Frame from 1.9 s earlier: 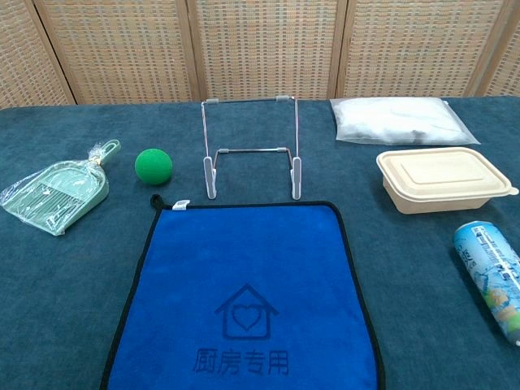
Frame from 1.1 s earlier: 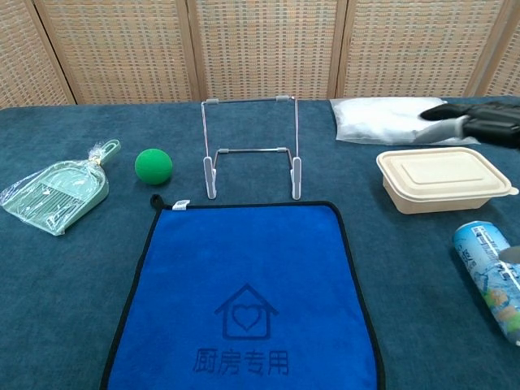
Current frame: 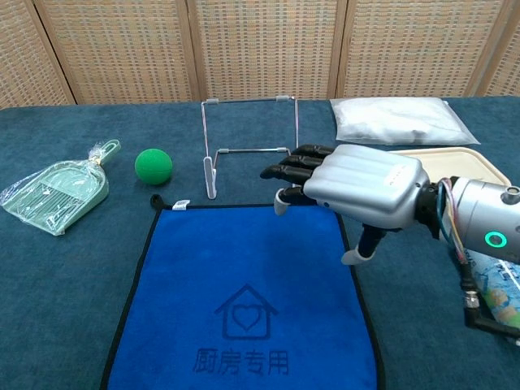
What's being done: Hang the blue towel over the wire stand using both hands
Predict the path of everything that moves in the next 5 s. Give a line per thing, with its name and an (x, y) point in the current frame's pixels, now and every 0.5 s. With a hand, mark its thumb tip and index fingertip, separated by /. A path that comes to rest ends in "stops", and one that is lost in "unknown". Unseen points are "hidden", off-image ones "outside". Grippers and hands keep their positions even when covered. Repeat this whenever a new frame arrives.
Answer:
left robot hand: outside outside outside outside outside outside outside (62, 256)/(123, 213) (95, 280)/(153, 246) (127, 284)/(182, 251) (149, 283)/(198, 253)
right robot hand: (344, 260)/(279, 213) (373, 273)/(307, 233) (374, 287)/(308, 246) (356, 289)/(290, 247) (342, 285)/(279, 241) (327, 271)/(314, 265) (328, 266)/(316, 260) (332, 258)/(320, 252) (337, 257)/(325, 251) stops

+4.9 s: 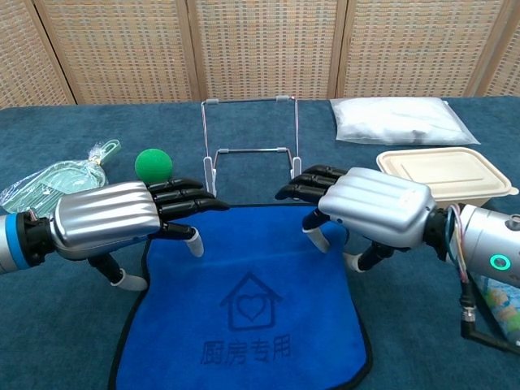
blue towel: (245, 295) (252, 294) (257, 293) (261, 291) (263, 239) (252, 156) (248, 89) (250, 74) (251, 78) (253, 99) (253, 113)
left robot hand: (145, 285)/(198, 253) (162, 272)/(197, 253) (175, 264)/(202, 254) (182, 246)/(197, 243) (193, 178)/(206, 175) (199, 76)/(218, 70) (206, 12)/(223, 10) (209, 4)/(220, 0) (207, 15)/(216, 8) (196, 44)/(206, 38) (180, 74)/(189, 67)
right robot hand: (340, 257)/(327, 250) (345, 256)/(332, 249) (349, 254)/(336, 247) (348, 242)/(334, 235) (331, 163)/(314, 154) (314, 80)/(300, 69) (292, 17)/(282, 11) (294, 9)/(288, 0) (303, 20)/(298, 9) (311, 50)/(305, 40) (326, 76)/(321, 67)

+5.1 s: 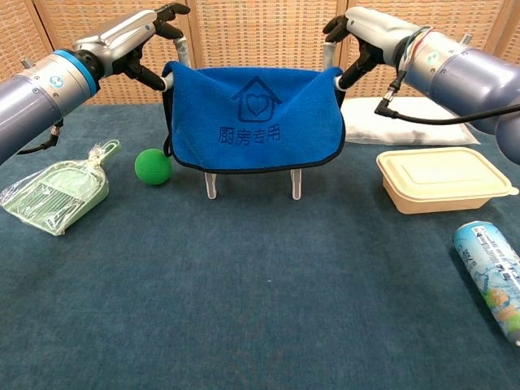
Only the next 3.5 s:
blue towel: (254, 115) (262, 125) (258, 126) (255, 132) (253, 137) stops
left robot hand: (178, 78)/(186, 71) (182, 90)/(189, 84) (175, 94)/(182, 87) (173, 104)/(187, 86) (167, 117)/(184, 48) (136, 112)/(153, 24) (52, 119)/(67, 15) outside
right robot hand: (331, 80)/(327, 71) (343, 93)/(336, 84) (336, 93)/(331, 84) (332, 98)/(320, 77) (335, 109)/(320, 65) (377, 108)/(356, 43) outside outside

